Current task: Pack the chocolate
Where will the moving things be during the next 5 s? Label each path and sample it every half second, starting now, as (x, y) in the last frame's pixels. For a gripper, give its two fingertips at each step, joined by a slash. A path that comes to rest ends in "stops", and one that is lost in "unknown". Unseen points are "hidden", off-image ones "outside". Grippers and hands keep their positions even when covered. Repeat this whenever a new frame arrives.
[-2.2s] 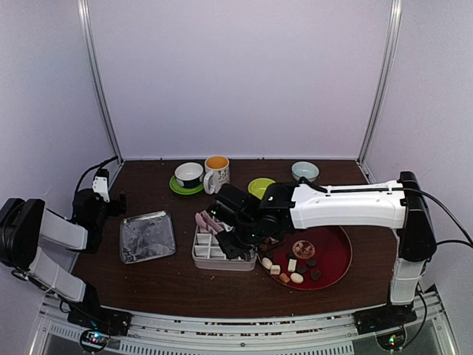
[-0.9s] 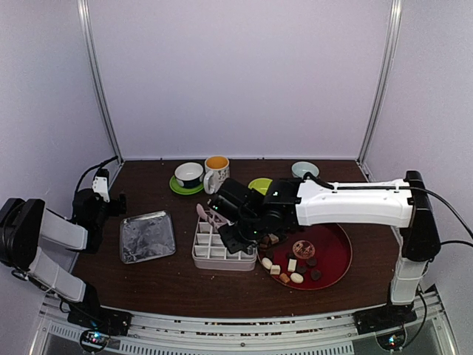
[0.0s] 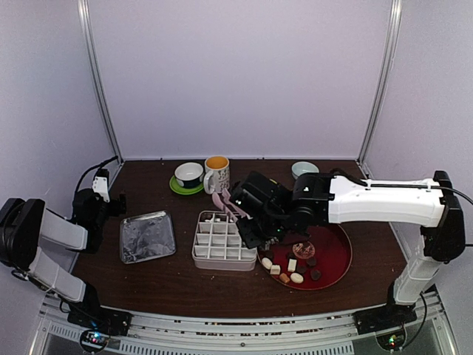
pink-tipped tongs: (242, 220) (269, 228) (300, 251) (310, 263) (317, 272) (313, 272) (309, 272) (306, 270) (308, 271) (306, 261) (294, 249)
rectangular white chocolate: (292, 265) (292, 265) (292, 265) (292, 265) (292, 265) (292, 265) (292, 265) (292, 265) (292, 265) (287, 252) (271, 238)
robot's right gripper: (243, 233)/(253, 228) (268, 240)/(278, 235) (304, 265)/(314, 260) (318, 281)/(328, 276) (320, 283)/(331, 279) (315, 283)/(326, 278) (312, 284)/(323, 278) (309, 281)/(319, 276) (311, 283)/(321, 278) (314, 278)/(321, 274) (299, 257)/(306, 254)

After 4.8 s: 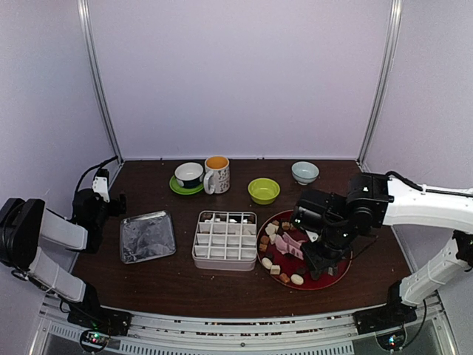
pink-tipped tongs: (305, 254) (281, 243) (276, 246) (276, 240) (293, 245) (316, 252) (332, 259) (336, 265) stops
rectangular white chocolate: (285, 244) (256, 231) (250, 234) (247, 240) stops
robot's right gripper: (309, 267)/(316, 263) (284, 254)/(291, 250) (278, 257)/(286, 252) (276, 252)/(286, 246) (295, 249)/(304, 244) (314, 250)/(323, 245) (339, 275)/(347, 270) (342, 280)/(350, 275) (343, 281)/(353, 275) (343, 280)/(353, 275) (343, 277)/(353, 271)

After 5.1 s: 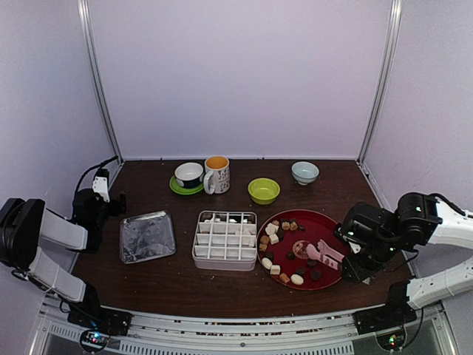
pink-tipped tongs: (338, 264) (338, 264) (338, 264) (338, 266) (336, 267) (335, 270) (333, 271) (329, 264) (305, 247) (275, 244) (261, 241)
robot's right gripper: (343, 277)/(353, 271) (343, 277)/(352, 271) (343, 277)/(353, 271) (342, 278)/(352, 273) (341, 280)/(352, 274) (338, 281)/(348, 275) (339, 284)/(349, 278) (338, 279)/(345, 274) (315, 258)/(321, 253) (274, 256)/(281, 252) (266, 252)/(272, 249)

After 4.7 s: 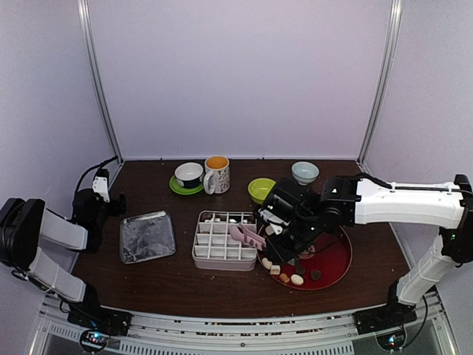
pink-tipped tongs: (263, 246) (260, 238) (258, 232) (259, 228) (266, 219) (271, 230) (262, 243) (262, 242) (264, 239) (268, 232) (280, 245)
robot's right gripper: (269, 257)/(275, 253) (264, 249)/(270, 246) (261, 244)/(267, 240) (262, 239)/(268, 235) (271, 231)/(277, 227) (275, 243)/(281, 240) (266, 253)/(273, 251) (267, 250)/(274, 247) (257, 249)/(267, 247) (259, 243)/(271, 241) (300, 249)/(312, 248)

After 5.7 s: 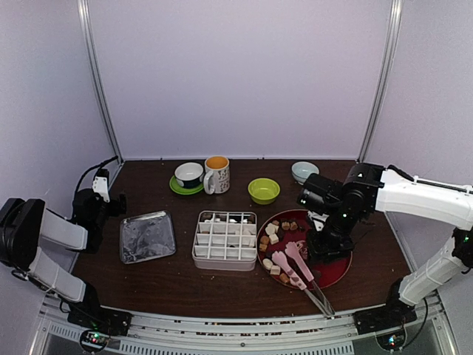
pink-tipped tongs: (305, 281) (296, 297) (296, 298) (300, 293) stops
robot's right gripper: (309, 264)/(323, 263) (296, 269)/(318, 263) (299, 274)/(316, 263) (300, 266)/(317, 255) (310, 270)/(327, 259) (309, 281)/(326, 271) (307, 285)/(323, 276) (307, 294)/(319, 285) (311, 298)/(316, 293) (312, 290)/(316, 286) (313, 295)/(319, 290)

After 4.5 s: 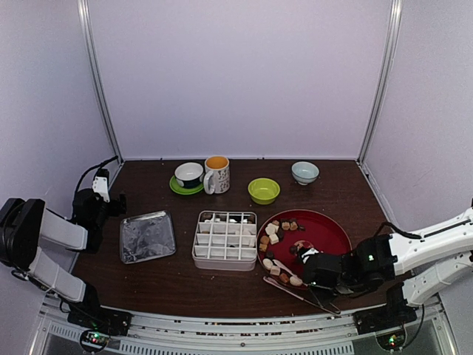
pink-tipped tongs: (302, 291) (302, 291) (302, 289) (302, 283) (309, 270) (319, 258) (326, 265) stops
robot's right gripper: (312, 290)/(316, 286) (313, 295)/(319, 290) (316, 297)/(318, 295) (316, 291)/(317, 291) (320, 280)/(321, 280) (333, 271)/(333, 271) (332, 274)/(339, 272) (323, 263)/(342, 257) (315, 265)/(345, 256) (319, 271)/(339, 264) (322, 274)/(338, 268)

